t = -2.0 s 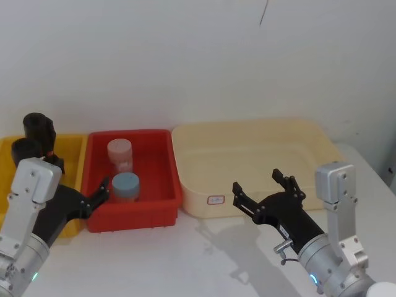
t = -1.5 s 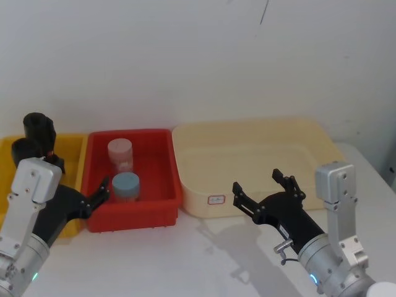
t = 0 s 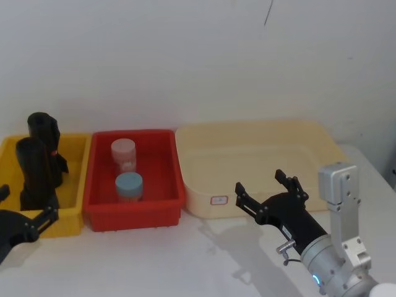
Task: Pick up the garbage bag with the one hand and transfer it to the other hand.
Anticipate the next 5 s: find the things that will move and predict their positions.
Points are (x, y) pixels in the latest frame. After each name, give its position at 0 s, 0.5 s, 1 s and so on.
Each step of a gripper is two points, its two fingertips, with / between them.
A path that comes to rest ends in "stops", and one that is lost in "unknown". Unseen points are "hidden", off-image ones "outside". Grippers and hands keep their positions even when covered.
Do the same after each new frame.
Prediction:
black garbage bag roll: (33, 179) (33, 179) (33, 179) (33, 179) (33, 179) (31, 178) (29, 174) (41, 158) (61, 136) (81, 113) (115, 117)
robot's left gripper: (8, 185)/(56, 197) outside/(41, 182) outside/(40, 171) (8, 162)/(51, 171) (13, 158)/(54, 167) (22, 158)/(48, 163) (26, 158)/(46, 162) (24, 129)/(42, 134) (30, 80)/(49, 86) (73, 85)/(89, 89) (116, 97)/(131, 101)
robot's right gripper: (235, 182)/(274, 169) (235, 182)/(274, 169) (235, 182)/(274, 169) (235, 182)/(274, 169) (235, 182)/(274, 169) (235, 182)/(274, 169) (235, 181)/(273, 167) (219, 157)/(257, 141) (198, 147)/(234, 125) (175, 160)/(208, 130) (148, 178)/(179, 141)

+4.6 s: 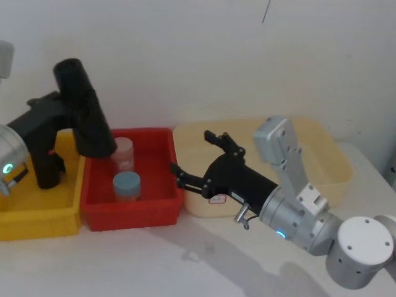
black garbage bag roll: (85, 109) (123, 119) (137, 124) (146, 127) (157, 131) (162, 135) (164, 136) (165, 135) (166, 134) (171, 129) (180, 122)
robot's left gripper: (80, 87)/(96, 91) (121, 98)/(136, 102) (137, 103)/(151, 108) (143, 105)/(157, 110) (154, 110)/(167, 115) (162, 115)/(175, 119) (163, 116)/(177, 121) (162, 115)/(182, 122) (154, 112)/(185, 123) (139, 101)/(172, 110) (115, 88)/(149, 94)
robot's right gripper: (171, 163)/(204, 132) (143, 180)/(174, 143) (142, 180)/(173, 145) (153, 171)/(184, 141) (146, 170)/(177, 141) (145, 169)/(174, 145) (150, 165)/(169, 150) (150, 164)/(169, 150) (154, 155)/(173, 142) (161, 144)/(181, 133) (170, 136)/(190, 127)

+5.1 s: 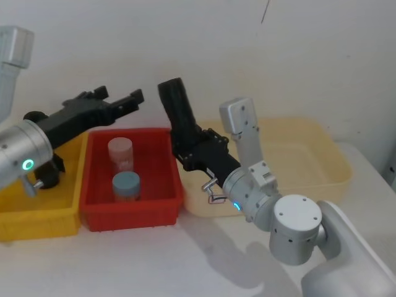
black garbage bag roll: (181, 121) (206, 143) (223, 159) (228, 165) stops
robot's left gripper: (110, 87)/(144, 92) (79, 85)/(114, 87) (61, 87)/(97, 89) (56, 88)/(92, 89) (54, 88)/(90, 89) (48, 94)/(84, 95) (41, 101)/(77, 103) (39, 103)/(76, 105) stops
robot's right gripper: (173, 134)/(193, 125) (201, 124)/(221, 117) (209, 122)/(242, 111) (212, 122)/(247, 110) (188, 139)/(222, 125) (148, 157)/(182, 139) (128, 160)/(163, 141) (123, 173)/(157, 153) (119, 182)/(151, 163) (113, 182)/(145, 164) (113, 183)/(145, 167)

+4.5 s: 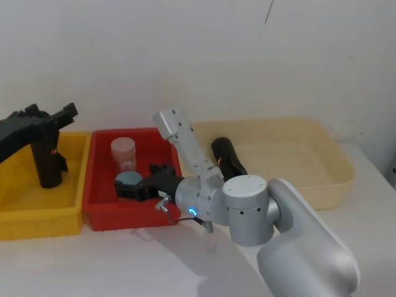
small jar with blue lid: (126, 188) (131, 186) (133, 183) (144, 168) (177, 129) (222, 102) (256, 125) (279, 156) (279, 157) hidden hidden
robot's left gripper: (38, 104)/(75, 105) (38, 104)/(75, 105) (38, 104)/(75, 105) (38, 104)/(75, 105) (38, 104)/(75, 105) (38, 104)/(75, 105) (38, 104)/(75, 105) (38, 104)/(75, 105) (50, 106)/(84, 108) (67, 114)/(98, 117) (72, 117)/(103, 120)
robot's right gripper: (113, 182)/(145, 164) (113, 183)/(145, 167) (116, 180)/(140, 168) (122, 169)/(144, 160) (164, 111)/(187, 106) (215, 77)/(239, 75) (232, 75)/(265, 72) (237, 75)/(273, 72) (222, 86)/(260, 80) (204, 110)/(242, 99) (196, 120)/(235, 108)

